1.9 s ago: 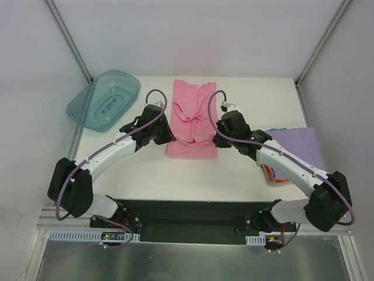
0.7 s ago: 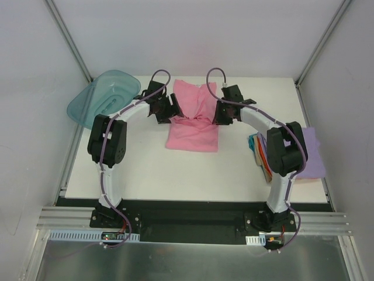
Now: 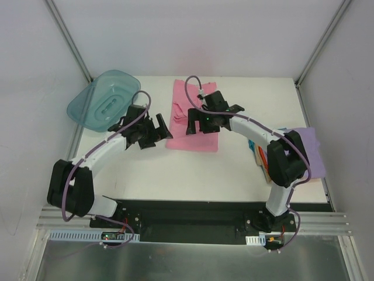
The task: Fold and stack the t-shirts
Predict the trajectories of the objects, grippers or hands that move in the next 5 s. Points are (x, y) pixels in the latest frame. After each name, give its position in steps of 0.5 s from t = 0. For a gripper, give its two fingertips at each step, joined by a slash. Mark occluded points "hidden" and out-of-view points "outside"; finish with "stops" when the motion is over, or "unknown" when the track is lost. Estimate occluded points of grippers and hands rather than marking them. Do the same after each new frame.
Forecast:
pink t-shirt: (193, 117) (193, 117) (193, 117) (193, 117) (193, 117) (192, 119) (191, 121) (192, 131) (192, 148) (192, 145) (191, 142)
robot's left gripper: (156, 143)/(172, 136) (141, 150)/(158, 142) (144, 152)/(162, 144) (161, 146)/(173, 139) (169, 145)/(170, 144) (169, 147)/(169, 147) (169, 147)/(170, 147) (167, 159)/(168, 159) (162, 159)/(163, 159) (159, 147)/(159, 147) (160, 129)/(160, 129)
robot's right gripper: (188, 133)/(204, 132) (167, 120)/(182, 119) (171, 118)/(186, 116) (198, 130)/(214, 129) (208, 145)/(225, 146) (212, 151)/(225, 155) (212, 150)/(214, 151) (213, 164)/(213, 164) (214, 175)/(214, 175) (215, 162)/(215, 162) (217, 145)/(217, 145)

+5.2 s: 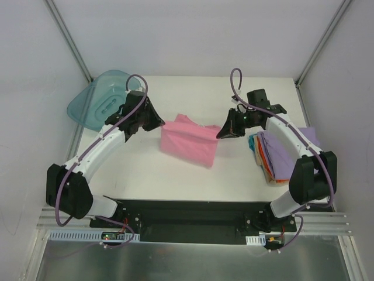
pink t-shirt: (190, 141) (191, 138) (191, 136) (191, 137) (190, 140) (189, 154) (185, 164) (185, 164) (185, 165) (185, 166) (193, 168)
robot's left gripper: (162, 122)/(163, 121) (171, 112)/(172, 112) (165, 116)/(179, 107) (172, 124)/(188, 116) (174, 143)/(189, 134) (170, 171)/(185, 165) (155, 155)/(172, 152) (140, 156)/(159, 150) (135, 157)/(154, 150) (135, 158)/(154, 151) (133, 161)/(152, 153)
robot's right gripper: (218, 137)/(218, 137) (221, 127)/(221, 127) (216, 119)/(228, 127) (200, 134)/(212, 139) (197, 150)/(209, 157) (204, 169)/(218, 174) (224, 144)/(243, 143) (214, 141)/(233, 136) (200, 153)/(216, 147) (198, 161)/(208, 157) (204, 163)/(206, 162)

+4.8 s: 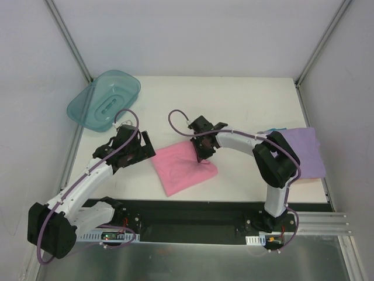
pink t-shirt: (185, 166) (211, 173) (244, 155) (264, 146) (274, 146) (278, 145) (281, 144) (285, 144) (286, 145) (291, 146) (296, 146)
robot's right gripper: (200, 161)/(201, 160) (229, 166)/(230, 165) (260, 145)/(261, 144) (273, 136)/(275, 136) (286, 137)/(288, 136) (294, 135)/(296, 135) (302, 128)/(303, 127) (313, 130)/(315, 130) (313, 134)/(315, 134) (301, 137)/(325, 137) (284, 133)/(306, 141)

